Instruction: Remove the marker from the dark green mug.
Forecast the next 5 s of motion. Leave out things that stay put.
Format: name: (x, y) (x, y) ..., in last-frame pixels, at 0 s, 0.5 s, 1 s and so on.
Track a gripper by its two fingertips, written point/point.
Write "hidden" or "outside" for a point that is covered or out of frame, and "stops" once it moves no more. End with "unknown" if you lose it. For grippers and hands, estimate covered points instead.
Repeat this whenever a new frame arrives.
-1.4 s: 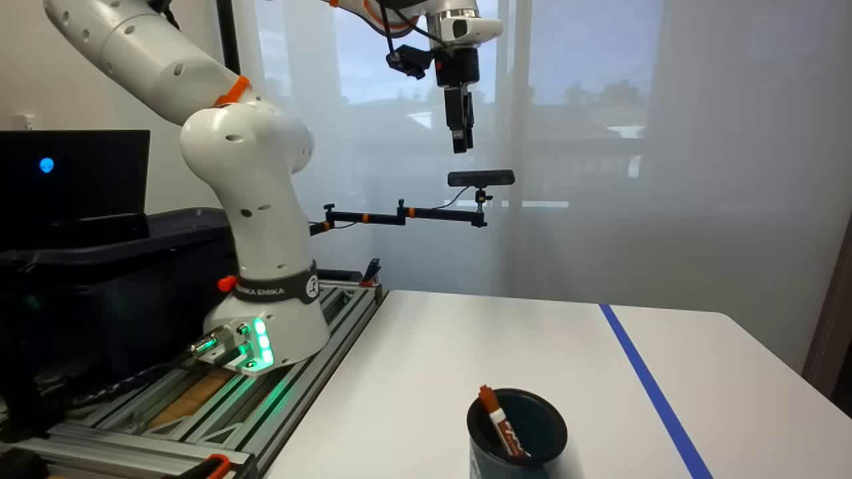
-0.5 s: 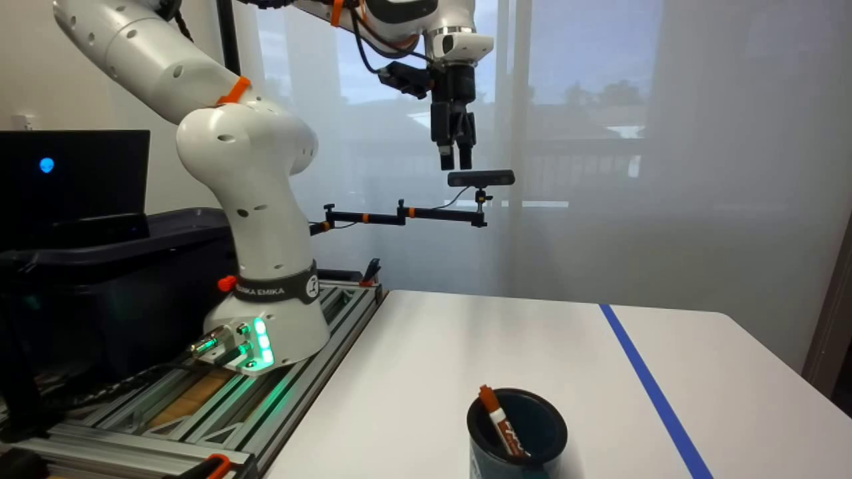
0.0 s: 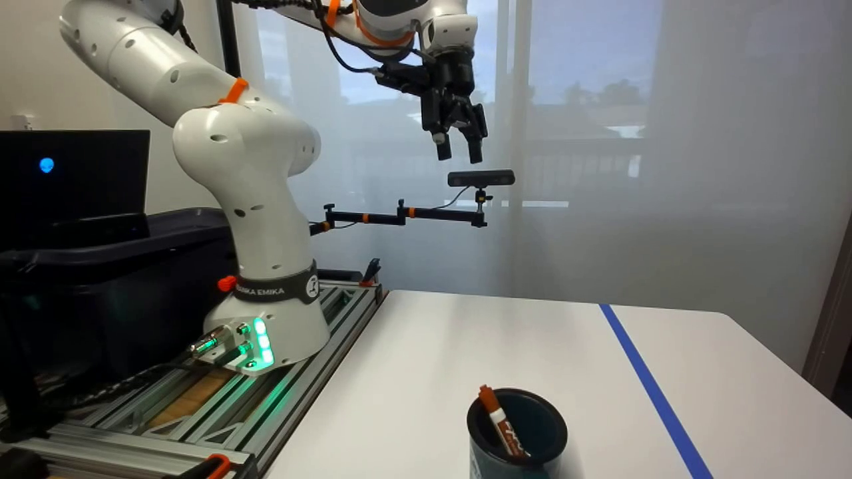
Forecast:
gripper: (447, 160)/(476, 163) (447, 159)/(480, 164) (447, 161)/(485, 167) (454, 170)/(494, 175) (458, 183)/(503, 190) (455, 189)/(505, 197) (456, 185)/(512, 200) (477, 200)/(538, 218) (483, 250)/(558, 269) (482, 277)/(556, 294) (512, 290)/(582, 298)

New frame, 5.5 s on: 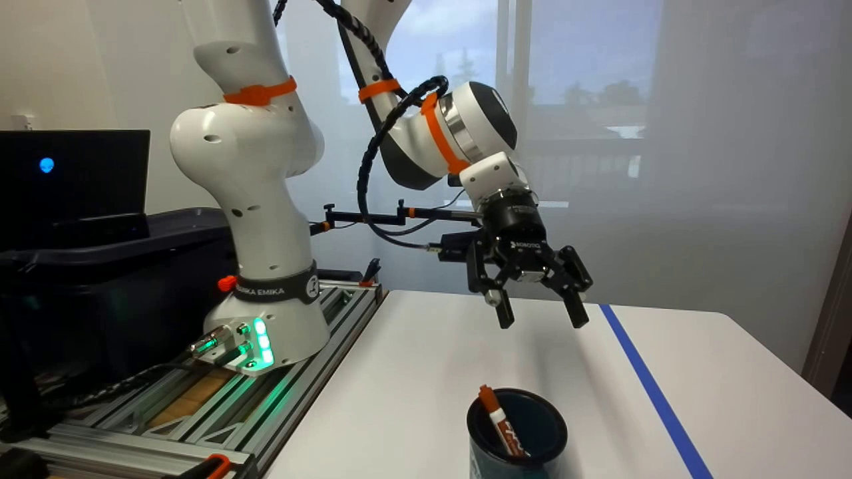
brown Expo marker: (506, 430) (506, 430) (506, 430) (506, 430) (506, 430) (507, 430) (509, 429) (514, 427) (517, 413) (528, 356) (550, 311)
gripper: (515, 324)/(582, 323) (503, 350)/(572, 348) (500, 374)/(566, 367) (481, 389)/(550, 386) (457, 398)/(521, 404) (481, 405)/(502, 407) (485, 389)/(524, 391) (502, 389)/(522, 389) (505, 395)/(520, 395) (520, 347)/(533, 347) (531, 257)/(543, 258)

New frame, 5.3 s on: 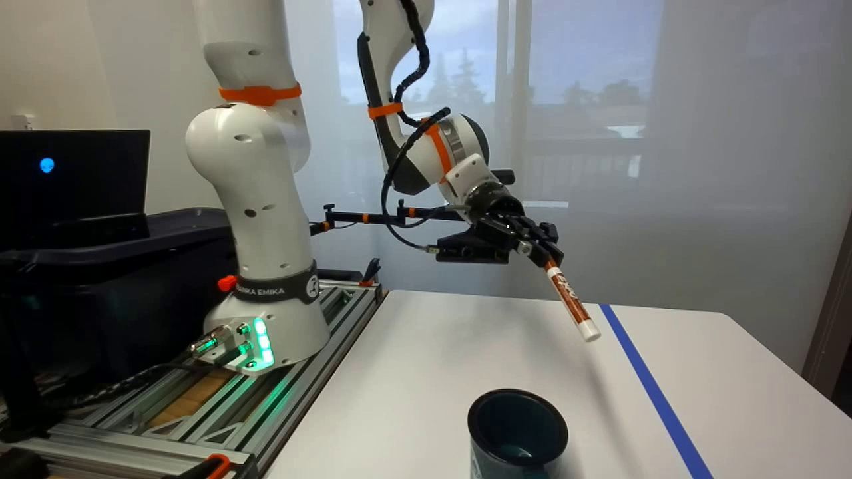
brown Expo marker: (570, 297) (610, 340) (632, 346) (634, 357) (623, 378) (617, 392) (619, 407) (624, 420) (626, 423) (622, 431) (624, 431)
gripper: (550, 260)/(561, 260) (585, 298)/(595, 297) (610, 307)/(617, 304) (614, 320)/(621, 316) (605, 341)/(611, 337) (601, 351)/(608, 348) (599, 370)/(606, 366) (599, 377)/(605, 373) (600, 383)/(606, 379) (600, 383)/(613, 375) (571, 340)/(604, 322)

